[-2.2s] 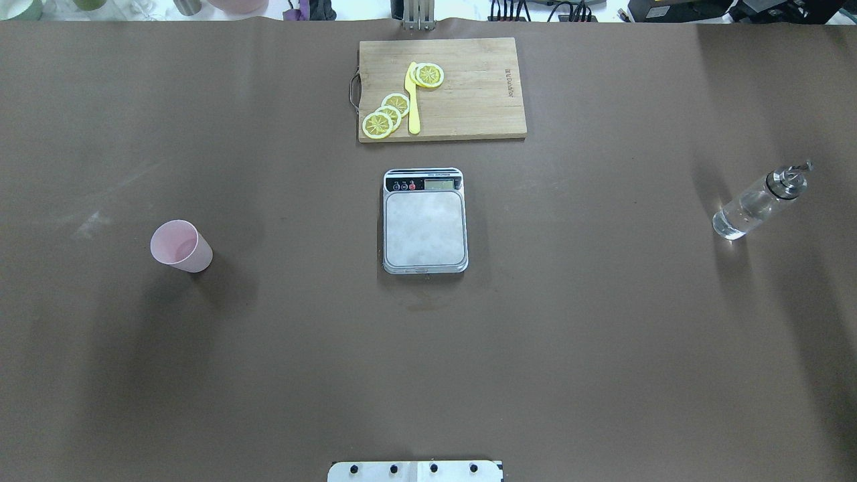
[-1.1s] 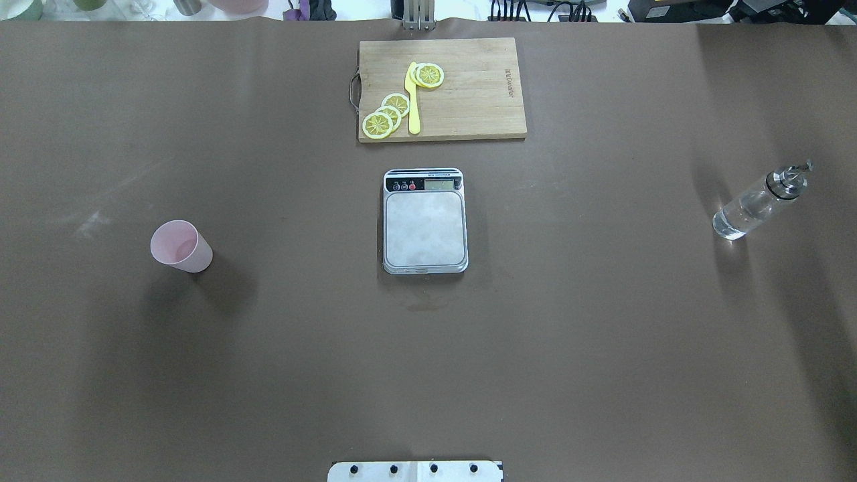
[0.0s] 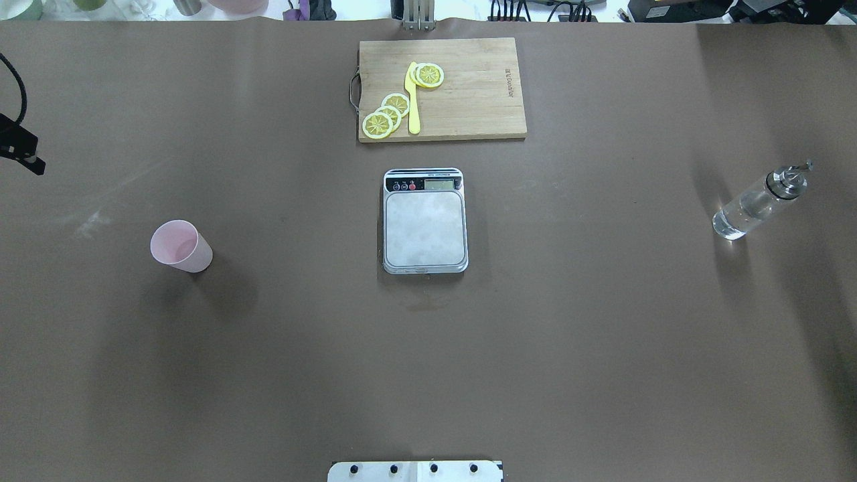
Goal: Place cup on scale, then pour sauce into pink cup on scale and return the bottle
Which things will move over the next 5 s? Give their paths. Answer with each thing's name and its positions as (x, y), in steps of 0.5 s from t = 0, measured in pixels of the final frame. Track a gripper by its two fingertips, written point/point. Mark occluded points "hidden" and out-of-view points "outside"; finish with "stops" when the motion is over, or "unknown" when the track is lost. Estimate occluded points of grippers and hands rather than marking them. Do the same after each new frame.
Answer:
robot's left gripper: outside/(41, 171) (26, 188)/(87, 178) (49, 194)/(108, 182) (80, 211)/(137, 196) (105, 228)/(160, 211) (103, 239)/(157, 224) (106, 243)/(158, 228) (114, 247)/(165, 232) (120, 251)/(168, 238) (131, 257)/(171, 245) (138, 256)/(174, 245)
robot's right gripper: outside outside outside outside outside (854, 220)/outside (831, 214)/outside (815, 213)/(839, 182) (804, 223)/(827, 192) (792, 222)/(814, 191) (776, 214)/(798, 184)

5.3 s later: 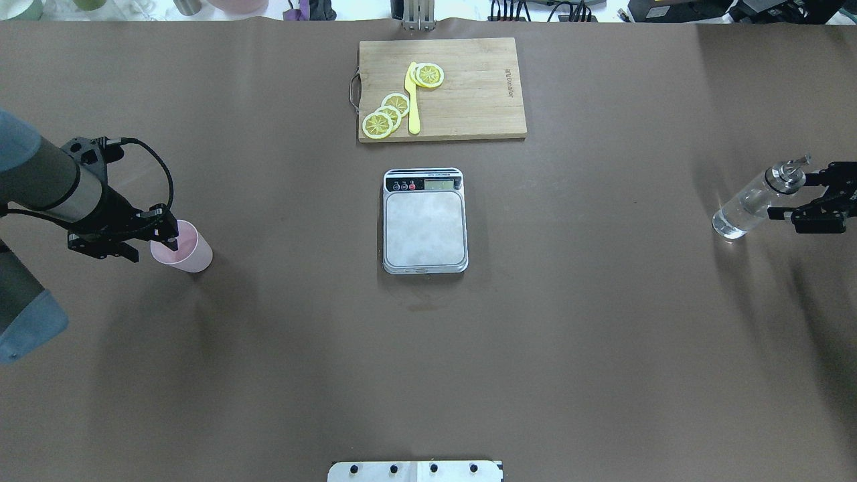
pink plastic cup: (182, 248) (182, 248) (183, 247) (194, 242) (205, 236) (230, 223) (267, 204) (311, 190) (370, 185) (416, 185) (425, 185)
clear glass bottle with metal spout: (758, 201) (757, 202) (757, 202) (755, 202) (754, 201) (754, 200) (753, 199) (751, 197) (748, 193) (744, 192) (735, 179)
robot's left gripper: (139, 256)/(175, 245) (142, 255)/(174, 246) (150, 254)/(172, 248) (162, 251)/(163, 250) (172, 245)/(173, 245) (205, 228)/(206, 228) (236, 211)/(238, 210) (288, 191)/(289, 191) (349, 192)/(350, 191) (395, 191)/(396, 191) (405, 192)/(406, 191)
robot's right gripper: (769, 213)/(791, 182) (759, 215)/(780, 185) (746, 221)/(766, 192) (737, 220)/(759, 191) (736, 216)/(759, 186) (741, 216)/(761, 190) (740, 211)/(758, 188) (733, 202)/(752, 179) (729, 196)/(747, 175) (725, 195)/(741, 175) (715, 183)/(732, 162)

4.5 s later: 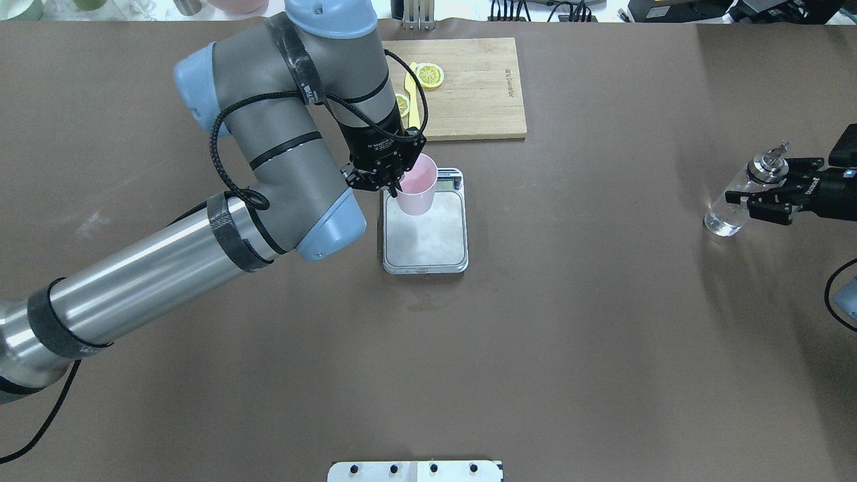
pink plastic cup: (415, 185) (425, 185) (433, 196) (436, 203) stops
clear glass bottle with metal spout: (745, 193) (736, 180) (715, 163) (681, 165) (643, 177) (614, 175) (596, 174) (580, 178) (558, 178) (533, 177) hidden
robot's left gripper: (393, 191)/(394, 191) (405, 192)/(406, 191) (412, 203)/(413, 202) (417, 210)/(418, 209) (418, 211)/(419, 210) (399, 218)/(432, 198) (367, 210)/(413, 186) (289, 200)/(344, 179) (192, 165)/(253, 152) (77, 132)/(141, 129) outside/(59, 130)
robot's right gripper: (726, 195)/(742, 175) (717, 185)/(733, 164) (690, 169)/(709, 145) (654, 175)/(675, 146) (618, 191)/(637, 160) (587, 189)/(607, 157) (569, 187)/(588, 154) (555, 190)/(573, 155) (538, 189)/(556, 154) (514, 192)/(530, 157) (508, 199)/(523, 163)

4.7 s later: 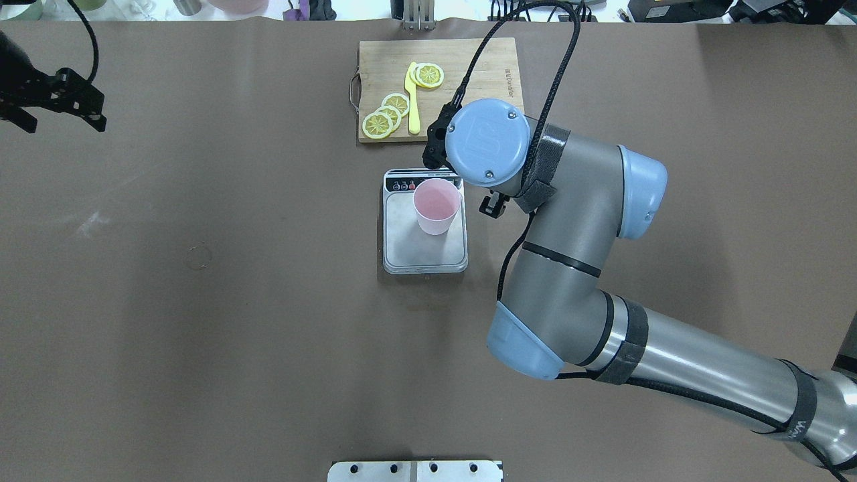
robot's left gripper: (33, 127)/(98, 126) outside/(24, 138) outside outside outside outside outside outside outside outside outside
robot's right gripper: (508, 194)/(523, 158) (512, 210)/(526, 173) (527, 230)/(538, 193) (528, 227)/(540, 189) (516, 206)/(527, 169) (516, 207)/(527, 171) (517, 211)/(528, 175) (519, 218)/(528, 181) (517, 228)/(525, 191) stops

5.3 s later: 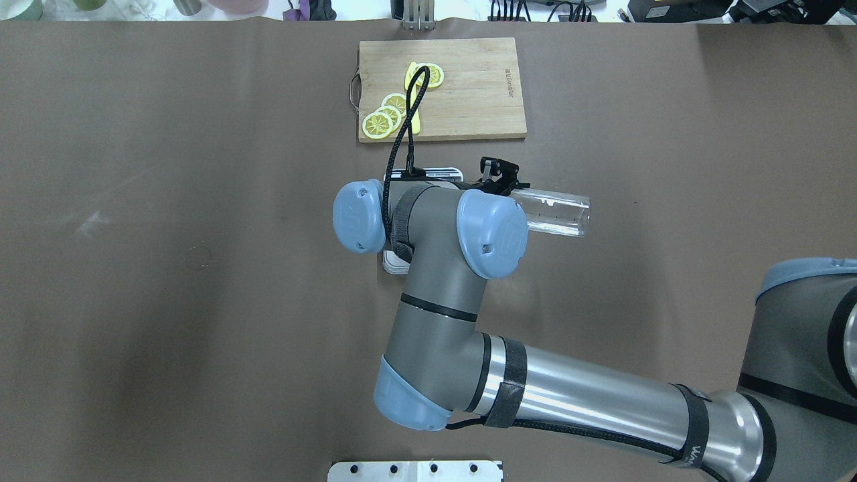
clear glass bottle with metal spout: (522, 208) (528, 206) (533, 204) hidden (592, 170) (636, 158) (683, 157) (721, 163) (759, 169) (770, 181) (776, 186)
robot's right gripper: (519, 227)/(525, 189) (523, 227)/(528, 189) (522, 221)/(531, 183) (535, 205)/(550, 167) (562, 181)/(582, 145) (610, 169)/(632, 137) (669, 164)/(689, 135) (718, 168)/(736, 142) (737, 175)/(755, 151) (748, 186)/(764, 163) (756, 191)/(771, 168)

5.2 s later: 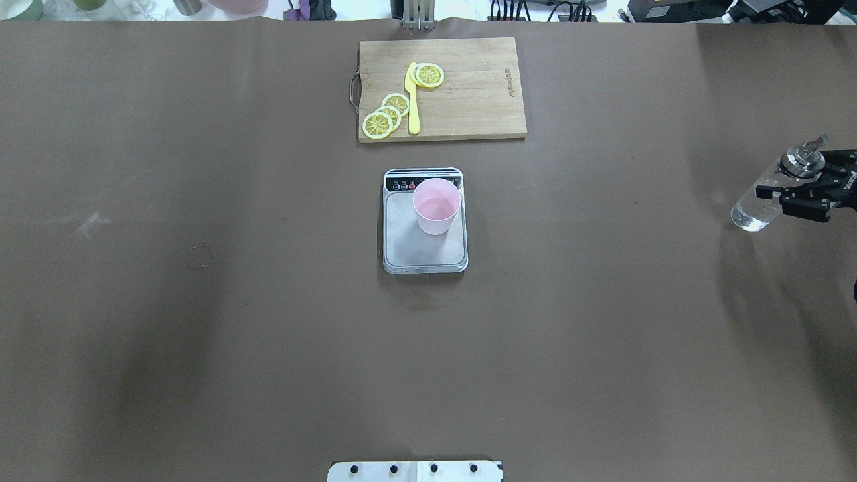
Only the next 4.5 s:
clear glass bottle with metal spout: (778, 187) (771, 190) (760, 194) (754, 192) (751, 199) stops
robot's right gripper: (756, 191)/(772, 168) (752, 192)/(769, 170) (741, 196)/(758, 174) (735, 195)/(751, 172) (735, 199)/(753, 173) (738, 211)/(759, 178) (755, 221)/(774, 190) (793, 216)/(810, 187) outside outside

